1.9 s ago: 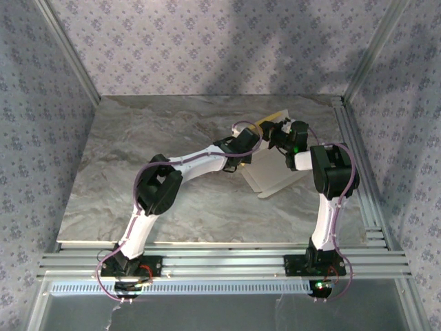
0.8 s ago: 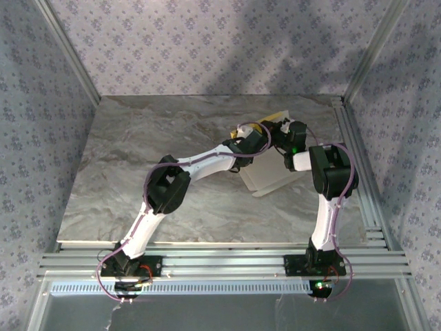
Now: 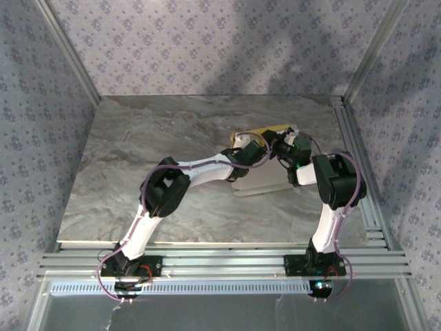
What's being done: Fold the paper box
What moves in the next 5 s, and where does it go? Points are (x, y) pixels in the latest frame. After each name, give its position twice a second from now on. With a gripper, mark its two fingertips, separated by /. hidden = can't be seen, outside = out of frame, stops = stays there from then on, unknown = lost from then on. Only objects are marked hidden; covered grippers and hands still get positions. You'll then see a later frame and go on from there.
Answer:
robot's left gripper: (229, 154)/(236, 156) (225, 157)/(233, 159) (228, 155)/(234, 156) (227, 153)/(233, 155) (229, 152)/(231, 153) (226, 151)/(233, 153) (224, 151)/(232, 154) (227, 151)/(235, 154) (227, 149)/(236, 152) (227, 147)/(236, 150) (230, 146)/(232, 147)

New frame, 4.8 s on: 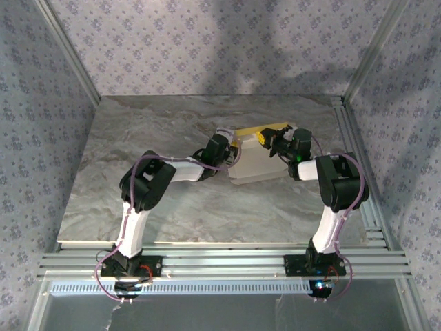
yellow and white paper box: (260, 153) (258, 152) (257, 151) (256, 151) (255, 151) (254, 152) (254, 152) (252, 153) (251, 153) (247, 153) (237, 146)
robot's left gripper: (229, 146)/(234, 148) (229, 145)/(238, 147) (227, 142)/(237, 144) (228, 141)/(231, 141) (228, 140)/(229, 141) (226, 140)/(227, 140) (225, 140)/(226, 140) (220, 143)/(227, 143) (222, 143)/(223, 143) (219, 143)/(220, 143) (207, 141)/(208, 141)
robot's right gripper: (257, 132)/(257, 132) (256, 131)/(256, 131) (254, 130)/(254, 130) (254, 129)/(254, 129) (254, 128)/(254, 129) (252, 129)/(252, 129) (252, 130)/(252, 130) (250, 132)/(250, 132) (249, 132)/(249, 132) (247, 130)/(247, 131) (250, 124)/(254, 137)

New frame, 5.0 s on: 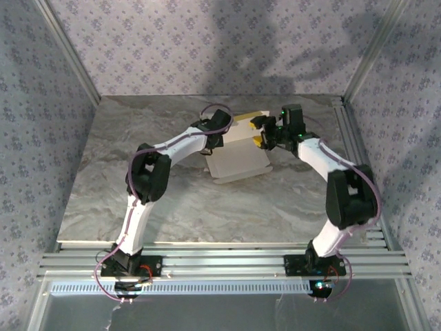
yellow and white paper box: (237, 146) (233, 157) (231, 165) (230, 166) (231, 164) (233, 162) (234, 162) stops
robot's left gripper: (207, 141)/(208, 141) (203, 149)/(204, 149) (204, 153)/(205, 153) (206, 152)/(206, 152) (205, 150)/(206, 150) (206, 150)/(207, 150) (204, 153)/(211, 153) (201, 156)/(210, 156) (201, 159)/(206, 161) (204, 156)/(207, 158) (207, 153)/(211, 155)
robot's right gripper: (250, 125)/(253, 137) (271, 123)/(279, 132) (250, 144)/(256, 153) (242, 136)/(243, 148) (238, 134)/(238, 140) (238, 137)/(238, 137) (239, 138)/(239, 138) (240, 137)/(240, 137) stops

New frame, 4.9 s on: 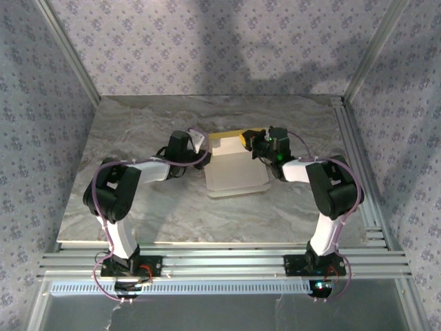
yellow and white paper box: (237, 162) (237, 162) (238, 162) (238, 161) (237, 160) (237, 159) (236, 159) (234, 159) (227, 163) (222, 167) (221, 169)
robot's left gripper: (207, 153)/(210, 155) (206, 154)/(212, 156) (209, 148)/(212, 149) (212, 147)/(214, 148) (214, 144)/(214, 144) (212, 146)/(216, 147) (213, 146)/(213, 146) (208, 149)/(209, 149) (199, 154)/(199, 154) (190, 156)/(191, 156) (191, 158)/(192, 158)
robot's right gripper: (240, 135)/(240, 135) (241, 135)/(241, 135) (242, 134)/(242, 134) (244, 133)/(244, 133) (246, 132)/(246, 132) (245, 132)/(245, 132) (245, 132)/(245, 132) (241, 132)/(241, 133) (244, 129)/(248, 140) (271, 132)/(276, 138) (253, 140)/(255, 149)

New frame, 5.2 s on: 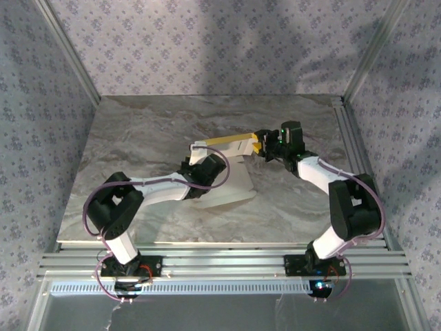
yellow and white paper box: (221, 170) (223, 170) (225, 166) (228, 160) (228, 152) (229, 150) (230, 154) (232, 155) stops
robot's left gripper: (191, 158)/(191, 158) (191, 158)/(192, 158) (193, 158)/(193, 158) (196, 157)/(196, 157) (190, 147)/(190, 147) (194, 142)/(195, 142) (198, 145)/(198, 145) (199, 145)/(200, 145) stops
robot's right gripper: (253, 136)/(253, 143) (250, 133)/(250, 133) (247, 128)/(247, 128) (243, 127)/(243, 128) (265, 120)/(264, 136) (263, 100)/(272, 107) (255, 114)/(264, 120) (251, 115)/(259, 121) (249, 118)/(256, 124) (250, 120)/(253, 124) (251, 122)/(251, 122)

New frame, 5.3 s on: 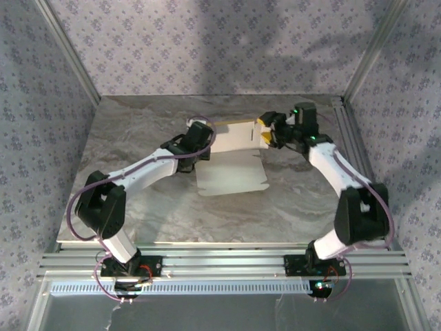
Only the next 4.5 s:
yellow and white paper box: (232, 157) (228, 148) (224, 139) (221, 137) (225, 138) (228, 142) (229, 143) (229, 143) (232, 146) (232, 146)
robot's left gripper: (199, 146)/(200, 146) (187, 140)/(187, 139) (192, 142)/(193, 142) (192, 144)/(192, 143) (190, 142)/(190, 142) (191, 140)/(191, 140) (192, 139)/(192, 139) (193, 140)/(194, 140) stops
robot's right gripper: (259, 120)/(262, 133) (267, 140)/(269, 149) (252, 120)/(252, 129) (249, 122)/(248, 130) (249, 126)/(250, 133) (256, 132)/(258, 139) (256, 140)/(258, 146) (260, 134)/(262, 140) (256, 133)/(258, 137) (249, 135)/(250, 137)

